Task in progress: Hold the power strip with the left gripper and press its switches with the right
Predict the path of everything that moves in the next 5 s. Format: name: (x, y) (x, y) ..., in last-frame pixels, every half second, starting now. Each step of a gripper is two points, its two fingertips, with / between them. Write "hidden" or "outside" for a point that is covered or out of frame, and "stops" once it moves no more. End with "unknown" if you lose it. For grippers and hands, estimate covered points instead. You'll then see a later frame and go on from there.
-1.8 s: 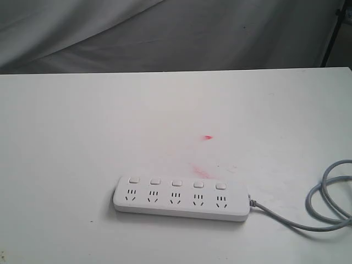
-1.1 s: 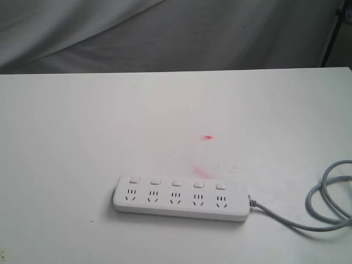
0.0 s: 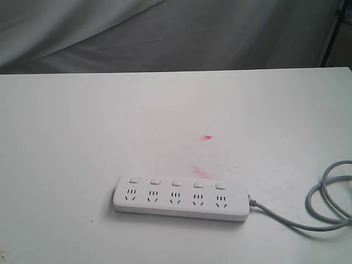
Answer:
left gripper: outside outside outside (12, 127)/(11, 133) (17, 119)/(16, 126) (34, 130)/(33, 136) (51, 141)/(51, 147) (61, 126)/(65, 160) (88, 137)/(90, 181) (116, 157)/(116, 202) (121, 160)/(119, 206)

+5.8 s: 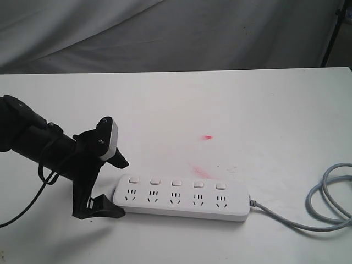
left gripper: (128, 164)/(125, 213) (131, 168)/(129, 215) (131, 172)/(131, 207) stops

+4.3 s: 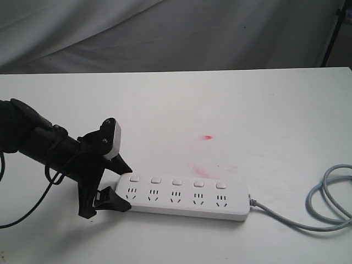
right gripper: outside outside outside (279, 20)/(274, 28) (234, 34)/(227, 46) (215, 49)/(204, 72) (196, 65)/(182, 99) (170, 102)/(159, 127) (139, 154)/(137, 157) (131, 162)/(130, 164) (131, 164)/(131, 166)

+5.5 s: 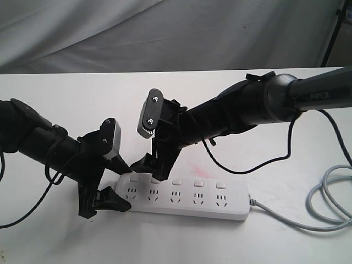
right gripper: (131, 166)/(131, 168) (130, 169)/(129, 171) (129, 171)/(128, 173) (130, 171)/(129, 173) (130, 171)/(129, 173) (131, 172)/(130, 174) (132, 173)/(131, 175) (131, 173)/(130, 175) (125, 173)/(124, 175) (133, 165)/(132, 168) (143, 156)/(142, 158)

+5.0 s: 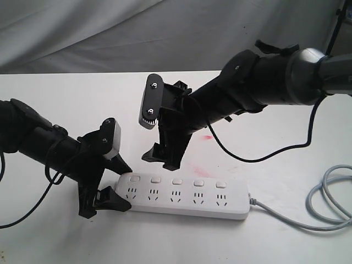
right gripper: (143, 156)/(142, 158) (145, 164)/(144, 167) (146, 166)/(145, 169) (148, 167)/(147, 169) (149, 169)/(148, 172) (150, 171)/(148, 174) (150, 173)/(149, 176) (158, 171)/(157, 173) (167, 167)/(166, 169) (172, 169)/(171, 171) (172, 173)/(171, 176)

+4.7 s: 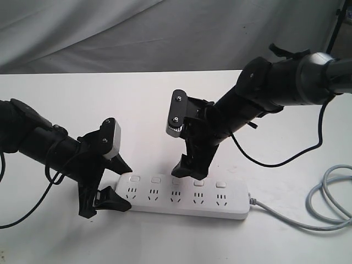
right gripper: (173, 171)/(172, 174) (172, 175)/(171, 178) (173, 174)/(172, 177) (173, 175)/(172, 178) (172, 170)/(171, 173) (180, 168)/(179, 171) (186, 171)/(185, 173) (188, 173)/(187, 175) (190, 175)/(189, 177) stops

